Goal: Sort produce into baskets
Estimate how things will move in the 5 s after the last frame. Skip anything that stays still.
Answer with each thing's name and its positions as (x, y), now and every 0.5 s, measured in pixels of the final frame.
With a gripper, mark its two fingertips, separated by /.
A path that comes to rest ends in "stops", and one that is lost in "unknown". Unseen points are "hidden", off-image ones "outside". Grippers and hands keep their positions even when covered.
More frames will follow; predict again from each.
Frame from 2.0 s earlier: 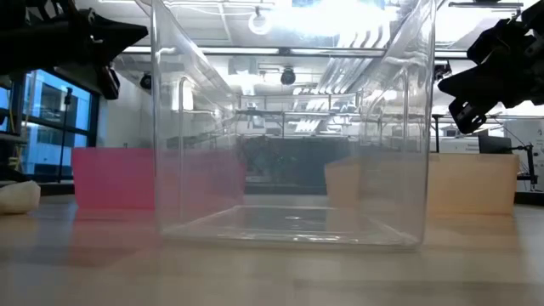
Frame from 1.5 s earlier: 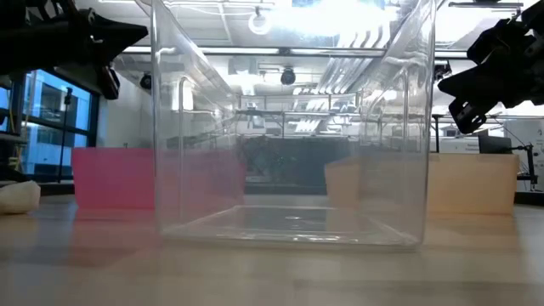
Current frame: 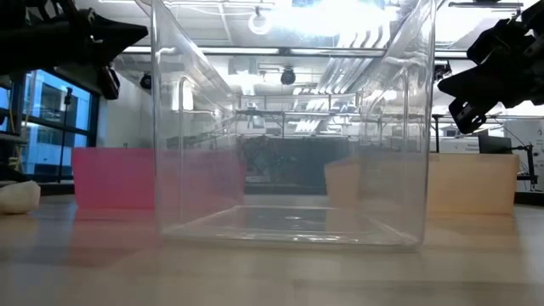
robot's left gripper: (149, 32)/(149, 32) (149, 32)/(149, 31) (149, 32)/(149, 32) (134, 57)/(134, 56) (155, 56)/(155, 55) (120, 134)/(120, 134) (118, 158)/(124, 160) (114, 170)/(119, 179) (120, 179)/(121, 190) (116, 183)/(115, 192) (122, 136)/(128, 140)

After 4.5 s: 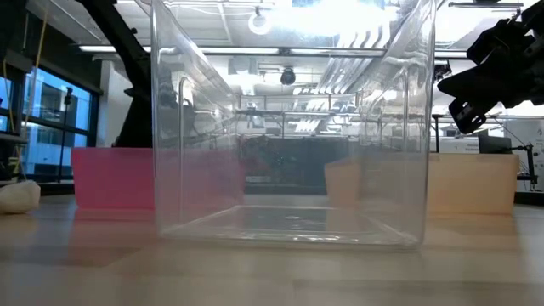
robot's left gripper: (116, 183)/(115, 192) (122, 136)/(128, 140) (163, 99)/(172, 93) (165, 114)/(177, 107) (134, 73)/(121, 43) outside outside outside outside (195, 88)/(188, 84) (186, 90)/(178, 76)

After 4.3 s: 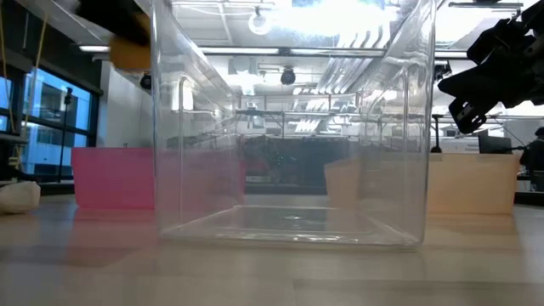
robot's left gripper: (176, 55)/(159, 50) (183, 101)/(175, 92) (184, 39)/(179, 10) (196, 2)/outside (229, 14)/outside (213, 9)/outside (206, 24)/outside (199, 36)/(208, 12) stops
robot's right gripper: (440, 89)/(440, 89) (440, 89)/(440, 89) (440, 89)/(440, 89) (440, 89)/(440, 89) (430, 78)/(430, 78) (421, 27)/(421, 27) outside outside outside outside outside

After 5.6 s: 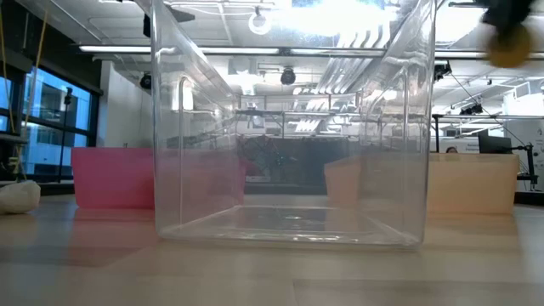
small yellow-orange fruit: (509, 46) (290, 56) (211, 95) (207, 108) hidden hidden hidden hidden hidden hidden hidden
robot's left gripper: (196, 17)/outside (198, 3)/outside outside outside (200, 1)/outside (177, 112)/(194, 106) (157, 158)/(177, 157) (164, 166)/(172, 168) (152, 181)/(155, 186) (157, 158)/(162, 161) (187, 92)/(193, 82)
robot's right gripper: (479, 49)/(476, 58) (259, 51)/(268, 61) (204, 92)/(217, 106) (201, 93)/(220, 114) (232, 42)/(244, 76) (305, 50)/(326, 70) (329, 92)/(353, 102) (323, 90)/(347, 104) (321, 88)/(346, 103) (313, 79)/(338, 97) (313, 79)/(337, 97)

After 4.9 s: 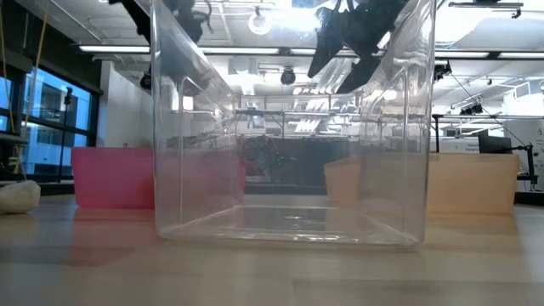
reddish fruit: (190, 88) (178, 104) hidden hidden hidden hidden hidden hidden hidden hidden hidden
tan produce piece: hidden hidden hidden hidden hidden hidden hidden hidden hidden (407, 110) (320, 101)
robot's left gripper: (191, 91)/(197, 82) (171, 115)/(180, 105) (183, 114)/(196, 99) (197, 108)/(216, 85) (203, 104)/(223, 81) (207, 101)/(227, 77) (209, 99)/(230, 76) (213, 96)/(233, 72) (213, 96)/(233, 72) (228, 44)/(243, 13) (208, 27)/outside
robot's right gripper: (311, 78)/(336, 96) (314, 80)/(338, 97) (344, 84)/(363, 95) (405, 96)/(433, 96) (433, 158)/(469, 154) (445, 168)/(486, 165) (434, 179)/(475, 179) (433, 191)/(473, 190) (442, 193)/(465, 192) (420, 133)/(432, 134) (307, 93)/(316, 105)

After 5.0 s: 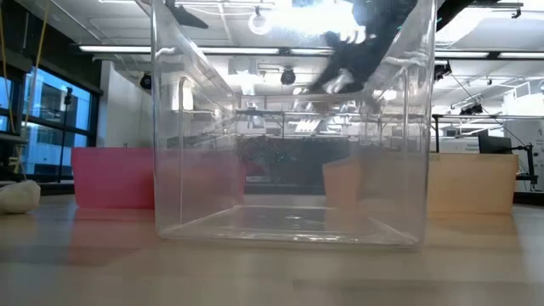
white root vegetable: (17, 198) (17, 198) (17, 198) (17, 198) (17, 198) (16, 198) (13, 185) (46, 88) hidden (269, 200) (268, 200)
tan produce piece: (320, 101) (241, 106) (228, 124) hidden hidden hidden hidden hidden hidden hidden hidden
robot's left gripper: (208, 27)/outside (200, 20)/outside (206, 9)/outside (199, 27)/outside (67, 106)/(91, 60) (17, 184)/(35, 180) (12, 212)/(25, 221) (33, 96)/(33, 92) (223, 11)/(223, 2) (307, 10)/outside outside
robot's right gripper: (307, 93)/(316, 105) (232, 94)/(239, 111) (216, 84)/(229, 110) (250, 55)/(254, 85) (312, 64)/(321, 84) (319, 79)/(328, 99) (318, 77)/(328, 98) (317, 71)/(326, 96) outside/(315, 35) outside/(345, 2) outside

